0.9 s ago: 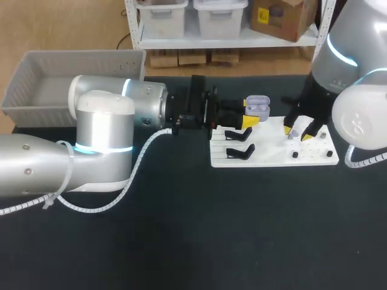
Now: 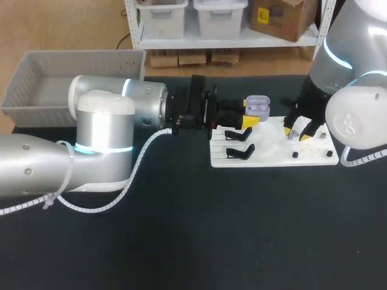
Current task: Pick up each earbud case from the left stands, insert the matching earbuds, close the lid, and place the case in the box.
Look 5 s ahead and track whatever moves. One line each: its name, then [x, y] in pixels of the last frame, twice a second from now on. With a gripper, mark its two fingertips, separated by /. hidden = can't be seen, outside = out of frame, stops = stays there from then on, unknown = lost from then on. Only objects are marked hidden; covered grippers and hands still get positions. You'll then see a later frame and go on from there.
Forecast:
purple earbud: [293, 134] [293, 134] [298, 128] [296, 113] [294, 97] [291, 85] [282, 85] [268, 91] [259, 95] [258, 98] [257, 101]
robot's right gripper: [289, 135]/[300, 139] [291, 136]/[297, 138] [294, 130]/[300, 132] [309, 116]/[316, 118] [301, 93]/[309, 92] [285, 89]/[292, 87] [279, 88]/[287, 86] [264, 96]/[271, 94] [252, 99]/[259, 97] [249, 103]/[256, 101] [251, 105]/[258, 103]

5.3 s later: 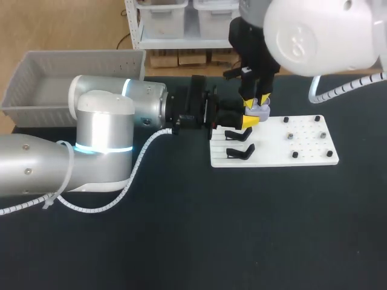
purple earbud case: [258, 108] [258, 108] [258, 108] [258, 108] [258, 108] [258, 108] [258, 108] [258, 109] [258, 109] [235, 94] [206, 75]
robot's left gripper: [259, 110]/[258, 119] [259, 110]/[258, 119] [259, 110]/[258, 119] [259, 110]/[258, 119] [259, 110]/[258, 119] [259, 111]/[259, 119] [259, 111]/[259, 119] [259, 111]/[259, 119] [259, 111]/[259, 119] [259, 111]/[259, 119] [239, 95]/[239, 104]
robot's right gripper: [251, 106]/[258, 104] [251, 106]/[258, 103] [252, 106]/[259, 104] [252, 106]/[259, 104] [252, 106]/[259, 104] [251, 108]/[258, 106] [238, 103]/[262, 95] [252, 87]/[293, 82] [258, 95]/[298, 92] [259, 89]/[301, 86] [279, 75]/[326, 72]

